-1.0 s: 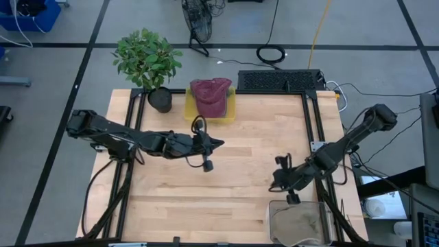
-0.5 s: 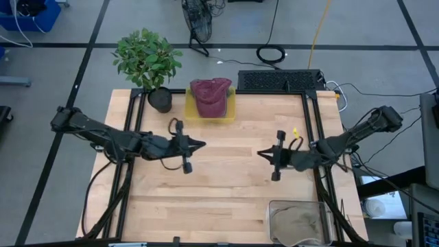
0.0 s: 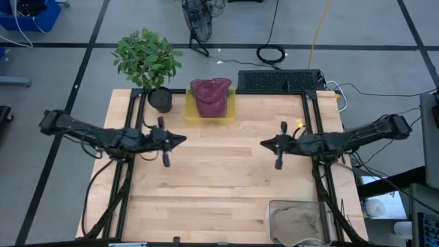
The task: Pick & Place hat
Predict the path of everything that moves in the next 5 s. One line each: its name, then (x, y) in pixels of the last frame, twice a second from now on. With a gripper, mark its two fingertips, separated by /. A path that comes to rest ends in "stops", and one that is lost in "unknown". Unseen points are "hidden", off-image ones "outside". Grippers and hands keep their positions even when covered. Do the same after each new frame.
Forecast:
robot's left gripper: (188, 138)/(188, 138) (181, 139)/(181, 139) (175, 137)/(175, 137) (175, 138)/(175, 138) (177, 141)/(177, 141) (177, 143)/(177, 143) (177, 142)/(177, 142) (177, 144)/(177, 144) (177, 147)/(177, 147) stops
robot's right gripper: (259, 143)/(259, 143) (275, 142)/(275, 142) (280, 141)/(280, 141) (276, 140)/(276, 140) (274, 141)/(274, 141) stops

